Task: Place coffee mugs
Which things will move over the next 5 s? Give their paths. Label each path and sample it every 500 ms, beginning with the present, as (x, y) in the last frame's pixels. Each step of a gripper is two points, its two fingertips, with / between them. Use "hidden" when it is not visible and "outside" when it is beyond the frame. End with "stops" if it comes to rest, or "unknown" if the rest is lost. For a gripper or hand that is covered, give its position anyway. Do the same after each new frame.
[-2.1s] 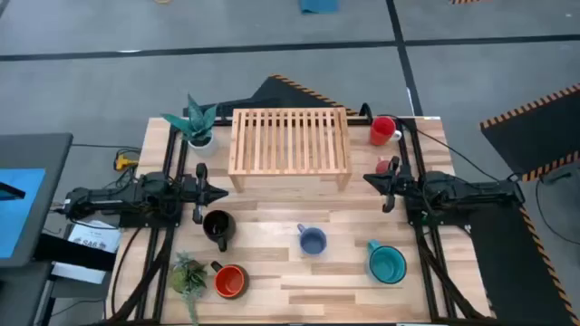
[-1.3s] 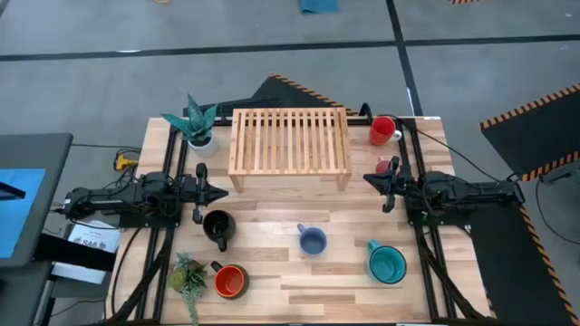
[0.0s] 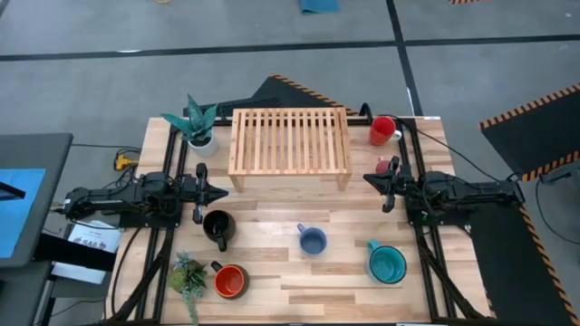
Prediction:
robot's right gripper: (363, 177)/(363, 176) (363, 177)/(363, 176) (363, 177)/(363, 176) (363, 177)/(363, 176) (363, 177)/(364, 176) (363, 177)/(364, 176) (401, 136)/(401, 136) (372, 113)/(378, 117) (374, 124)/(386, 128) (370, 131)/(382, 132) (367, 133)/(380, 133)

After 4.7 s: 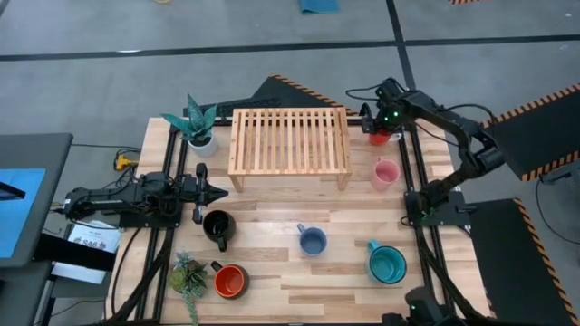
red mug with white handle: (383, 130) (383, 131) (387, 129) (379, 116) (351, 112) (340, 130) (339, 136) stops
robot's right gripper: (369, 133)/(381, 133) (367, 134)/(379, 134) (373, 134)/(377, 133) (380, 112)/(381, 111) (338, 122)/(339, 121) (335, 141)/(336, 140) (333, 145)/(333, 144) (327, 145)/(330, 141) (325, 143)/(332, 134) (334, 130)/(343, 119) (352, 130)/(360, 120)

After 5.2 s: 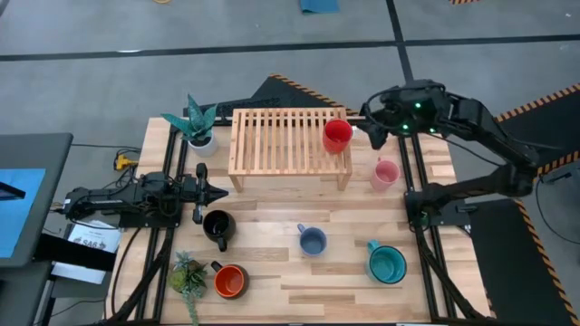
pink mug: (385, 175) (385, 175) (385, 175) (385, 175) (385, 175) (385, 175) (384, 175) (381, 168) (381, 142) (381, 115) (363, 97)
robot's right gripper: (357, 125)/(365, 117) (367, 99)/(379, 94) (377, 117)/(389, 113) (397, 151)/(410, 149) (390, 162)/(404, 160) (390, 167)/(403, 166) (387, 169)/(397, 166) (395, 165)/(396, 165) (399, 154)/(400, 153) (404, 129)/(405, 129) (373, 90)/(374, 90)

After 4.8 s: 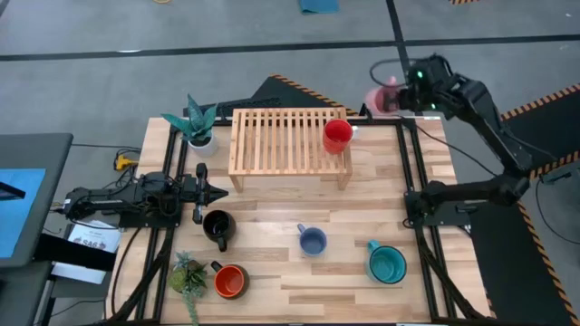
pink mug: (382, 99) (336, 94) (339, 109) (338, 112) (337, 116) stops
robot's right gripper: (394, 98)/(396, 98) (349, 91)/(350, 91) (348, 106)/(349, 106) (348, 109)/(349, 109) (343, 113)/(345, 112) (342, 112)/(344, 112) (341, 112)/(344, 112) (339, 113)/(346, 110) (341, 107)/(351, 104) (357, 111)/(365, 105) (368, 149)/(374, 144)

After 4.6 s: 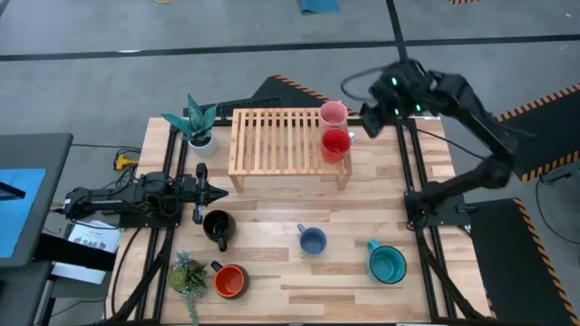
black mug: (219, 228) (219, 228) (219, 228) (219, 228) (219, 228) (219, 228) (217, 232) (212, 238) (215, 220) (251, 168) (272, 142)
robot's left gripper: (229, 194)/(229, 194) (229, 194)/(229, 194) (226, 189)/(226, 189) (214, 167)/(213, 169) (212, 205)/(211, 215) (216, 204)/(218, 216) (215, 212)/(217, 224) (213, 222)/(213, 224) (213, 205)/(213, 205) (245, 152)/(245, 152) (278, 112)/(278, 112)
robot's right gripper: (361, 120)/(368, 113) (366, 150)/(370, 145) (364, 152)/(365, 147) (362, 151)/(363, 144) (362, 151)/(363, 144) (362, 151)/(363, 145) (362, 152)/(363, 145) (362, 152)/(363, 146) (362, 152)/(363, 146) (361, 152)/(362, 146) (354, 154)/(355, 148)

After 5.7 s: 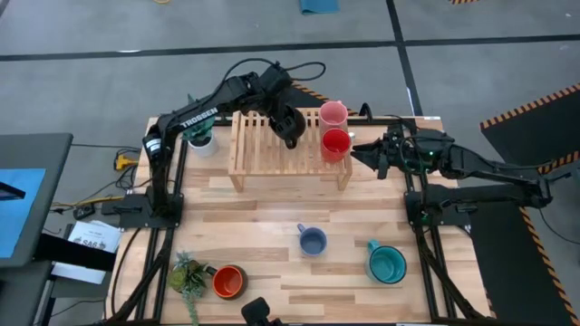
black mug: (288, 125) (291, 125) (298, 124) (300, 124) stops
robot's left gripper: (284, 108)/(285, 109) (287, 110)/(288, 111) (294, 108)/(294, 110) (294, 102)/(299, 109) (299, 93)/(305, 102) (300, 88)/(304, 97) (273, 98)/(274, 108) (221, 121)/(221, 132) (215, 126)/(215, 137) (219, 132)/(218, 143) (229, 137)/(228, 148)

